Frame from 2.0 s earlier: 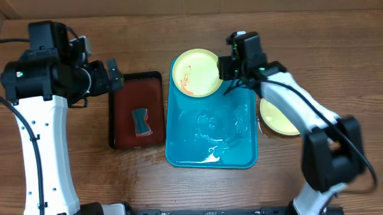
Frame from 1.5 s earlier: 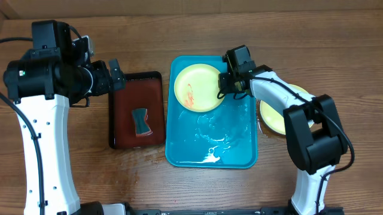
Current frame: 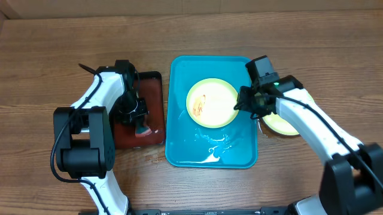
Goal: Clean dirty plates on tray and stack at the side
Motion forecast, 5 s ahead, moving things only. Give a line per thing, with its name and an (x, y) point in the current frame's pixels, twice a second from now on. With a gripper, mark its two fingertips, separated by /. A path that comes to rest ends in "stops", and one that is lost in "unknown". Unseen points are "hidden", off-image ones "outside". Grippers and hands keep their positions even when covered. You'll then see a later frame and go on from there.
green and orange sponge: (141, 124) (141, 124) (139, 116) (153, 103) (198, 93) (209, 104) (209, 101) (213, 101) (212, 105) (210, 109) (209, 114)
robot's left gripper: (134, 126)/(143, 124) (140, 124)/(140, 124) (136, 105)/(136, 105) (150, 92)/(150, 92) (206, 86)/(206, 86) (201, 103)/(201, 103) (209, 94)/(209, 94) (223, 99)/(223, 99) (196, 93)/(196, 93) (229, 95)/(229, 95) (220, 112)/(221, 112)
robot's right gripper: (241, 105)/(250, 107) (244, 111)/(253, 113) (243, 106)/(253, 108) (240, 106)/(252, 107) (236, 107)/(239, 107) (237, 111)/(237, 111) stops

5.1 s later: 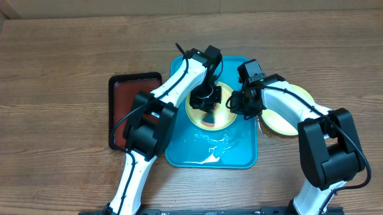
yellow plate with red smear: (211, 106) (211, 106) (211, 106) (215, 113) (177, 96) (144, 88) (137, 88) (137, 87) (166, 82) (272, 63) (283, 96)
green and orange sponge: (208, 115) (191, 105) (136, 94) (137, 117) (138, 121) (138, 121) hidden hidden (138, 121) stops
robot's left gripper: (212, 112)/(212, 112) (187, 100)/(188, 100) (132, 87)/(133, 87) (131, 113)/(143, 110) (96, 81)/(126, 66) (77, 79)/(110, 60) stops
robot's right gripper: (237, 113)/(237, 113) (237, 113)/(237, 113) (238, 113)/(238, 113) (241, 120)/(242, 120) (213, 85)/(213, 85) (170, 81)/(171, 81) (167, 85)/(167, 85) (168, 84)/(168, 84) (199, 77)/(199, 77) (303, 80)/(303, 80) (304, 121)/(305, 122)

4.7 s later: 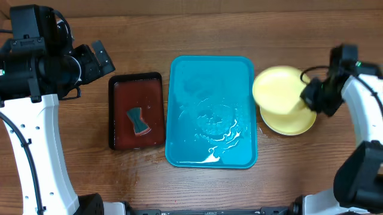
yellow plate with red smear: (281, 90) (284, 99) (286, 106) (287, 107) stops
robot's left gripper: (77, 79)/(110, 61) (77, 79)/(110, 61) (77, 79)/(110, 61) (77, 79)/(110, 61) (76, 79)/(109, 61) (76, 79)/(109, 61) (76, 79)/(109, 61) (76, 79)/(109, 61) (83, 73)/(118, 58) (86, 85)/(123, 77) (100, 122)/(131, 118)
robot's right gripper: (306, 105)/(306, 105) (304, 116)/(316, 126) (254, 97)/(281, 96) (240, 114)/(269, 105) (287, 114)/(321, 114) (274, 125)/(304, 122) (272, 124)/(300, 120) stops

